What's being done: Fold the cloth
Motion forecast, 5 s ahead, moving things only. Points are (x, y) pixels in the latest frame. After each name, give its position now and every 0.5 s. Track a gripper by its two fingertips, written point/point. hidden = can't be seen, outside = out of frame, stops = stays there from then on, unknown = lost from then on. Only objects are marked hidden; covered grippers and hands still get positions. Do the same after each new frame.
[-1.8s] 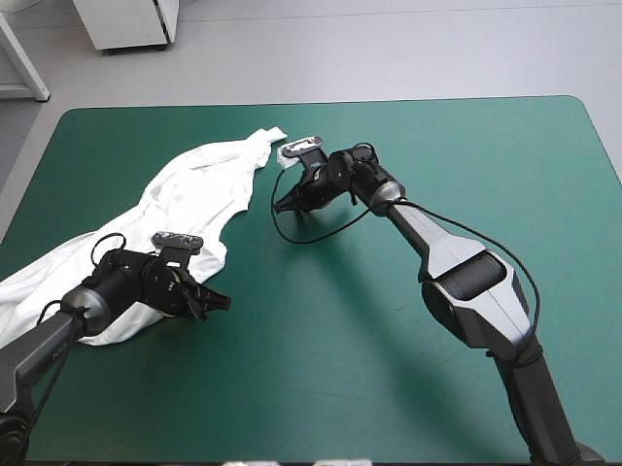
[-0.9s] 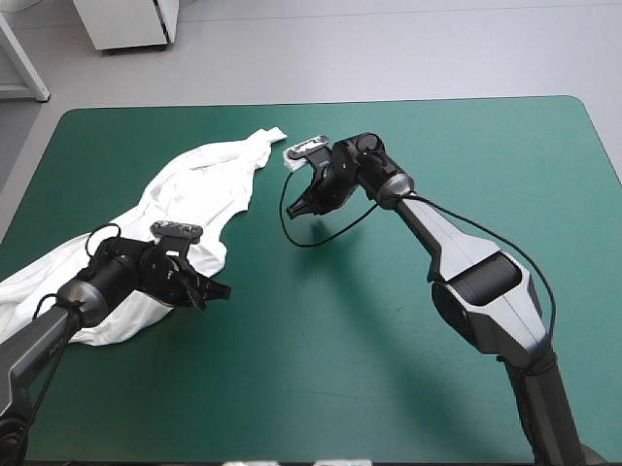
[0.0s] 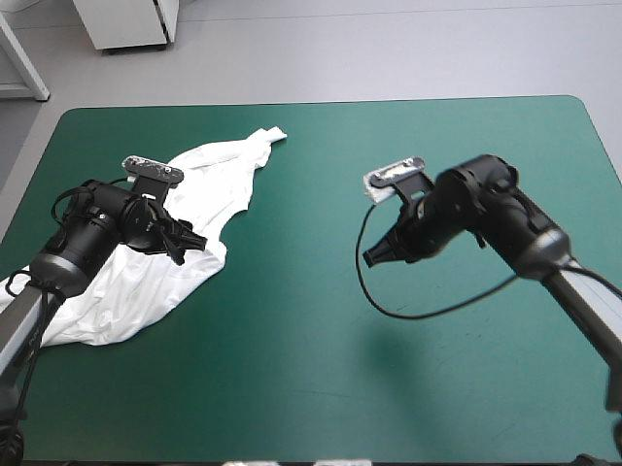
white cloth shirt: (146, 245) (146, 245) (146, 245) (147, 245) (218, 267) (290, 292) (325, 312) stops
left gripper: (157, 253)/(181, 263) (146, 219)/(176, 224) (150, 225)/(186, 230) (175, 230)/(184, 231) (272, 276)/(276, 277) (358, 327)/(362, 329) (370, 338)/(377, 361) (316, 258)/(325, 286) (248, 268)/(267, 287) (180, 279)/(209, 288) (138, 280)/(172, 283)
right gripper: (400, 258)/(406, 260) (430, 310)/(434, 314) (435, 318)/(437, 323) (434, 318)/(437, 323) (443, 296)/(446, 301) (455, 276)/(458, 281) (474, 274)/(477, 278) (501, 288)/(504, 293) (498, 286)/(501, 291) (495, 283)/(498, 288) (491, 280)/(494, 285)

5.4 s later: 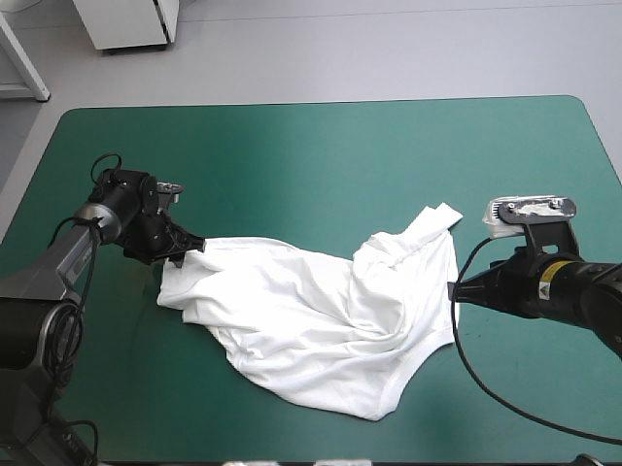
white cloth shirt: (325, 312) (325, 312) (325, 312) (325, 312) (325, 312) (325, 312) (319, 286) (309, 236) (312, 243) (314, 249) (322, 268)
left gripper: (149, 264)/(179, 267) (172, 265)/(180, 267) (174, 265)/(179, 267) (174, 265)/(179, 267) (174, 265)/(179, 267) (174, 265)/(179, 267) (159, 221)/(164, 223) (128, 130)/(133, 132) (116, 89)/(122, 91) (104, 48)/(111, 50) (142, 93)/(148, 95)
right gripper: (487, 275)/(490, 280) (482, 277)/(487, 283) (467, 283)/(485, 290) (468, 276)/(499, 279) (446, 294)/(473, 296) (443, 309)/(458, 309) (457, 261)/(462, 262) (475, 163)/(481, 164) (488, 134)/(495, 136) (501, 105)/(508, 107) (487, 137)/(493, 139)

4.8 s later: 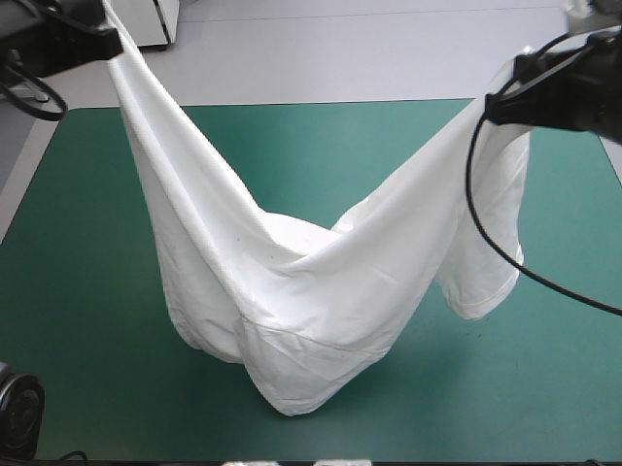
white cloth shirt: (316, 252) (328, 286) stops
left gripper: (98, 26)/(105, 28) (193, 170)/(198, 171) (201, 186)/(206, 187) (199, 194)/(206, 195) (186, 178)/(212, 178) (163, 193)/(192, 195) (160, 261)/(191, 262) (175, 329)/(203, 330) (194, 349)/(209, 350) (207, 364)/(213, 365) (207, 364)/(213, 365)
right gripper: (508, 89)/(515, 91) (462, 192)/(468, 194) (475, 182)/(481, 183) (466, 188)/(474, 189) (454, 175)/(482, 177) (466, 184)/(500, 186) (486, 209)/(521, 212) (493, 224)/(528, 228) (493, 226)/(527, 231) (490, 248)/(523, 252) (472, 289)/(508, 293)

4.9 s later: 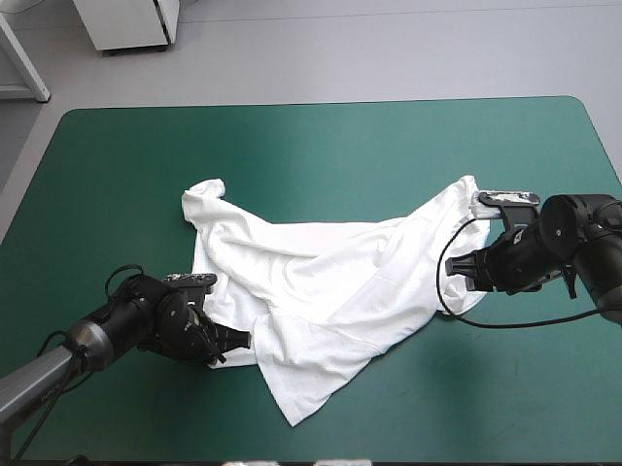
white cloth shirt: (331, 282) (331, 282) (331, 282) (331, 282) (330, 271) (321, 217) (313, 165) (323, 179) (349, 228) (343, 233) (340, 235)
left gripper: (207, 364)/(213, 365) (207, 364)/(213, 365) (207, 364)/(213, 365) (207, 363)/(213, 364) (200, 330)/(205, 331) (165, 189)/(171, 191) (131, 52)/(137, 54) (99, 25)/(106, 27) (208, 141)/(215, 143) (221, 171)/(227, 173) (224, 194)/(234, 194)
right gripper: (471, 289)/(508, 293) (476, 287)/(505, 287) (493, 282)/(519, 285) (483, 282)/(505, 285) (493, 261)/(498, 262) (516, 160)/(521, 162) (539, 60)/(545, 63) (587, 18)/(594, 21) (520, 125)/(526, 128) (483, 167)/(489, 169) (458, 194)/(470, 194)

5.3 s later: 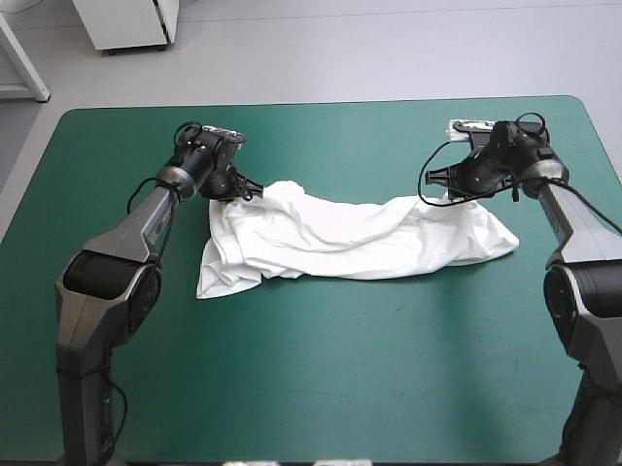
white cloth shirt: (340, 235) (340, 235) (340, 235) (340, 235) (340, 235) (340, 235) (340, 235) (340, 235) (340, 235) (352, 222) (347, 162)
left gripper: (221, 201)/(235, 201) (198, 170)/(225, 170) (170, 186)/(201, 186) (174, 272)/(205, 274) (179, 286)/(210, 290) (184, 289)/(215, 293) (199, 290)/(214, 293) (207, 290)/(213, 292) (207, 290)/(213, 292) (198, 213)/(204, 215) (127, 59)/(133, 61)
right gripper: (452, 199)/(470, 199) (459, 185)/(492, 186) (491, 195)/(529, 196) (502, 208)/(540, 210) (503, 210)/(541, 212) (504, 210)/(542, 212) (512, 221)/(546, 226) (509, 235)/(540, 242) (498, 246)/(514, 249) (511, 189)/(518, 190) (574, 60)/(580, 62)

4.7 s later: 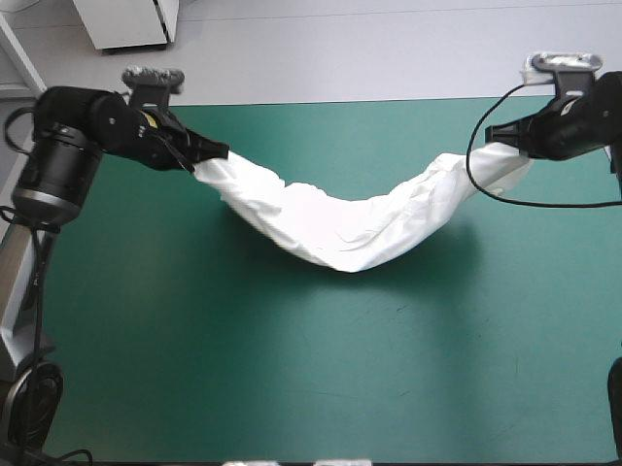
white cloth shirt: (360, 214) (340, 136) (346, 175) (374, 189) (393, 200) (386, 205) (378, 206) stops
left gripper: (192, 166)/(198, 168) (91, 1)/(97, 3) outside (85, 4)/(92, 6) (164, 51)/(171, 52) (226, 119)/(232, 120) (233, 161)/(242, 161) (220, 160)/(241, 160) (202, 128)/(231, 129) (197, 145)/(225, 147) (210, 176)/(235, 178)
right gripper: (521, 152)/(527, 154) (603, 10)/(609, 13) outside outside (538, 111)/(544, 113) (517, 131)/(523, 133) (503, 164)/(510, 166) (492, 166)/(514, 171) (503, 146)/(538, 153) (516, 157)/(555, 166) (515, 173)/(554, 182)

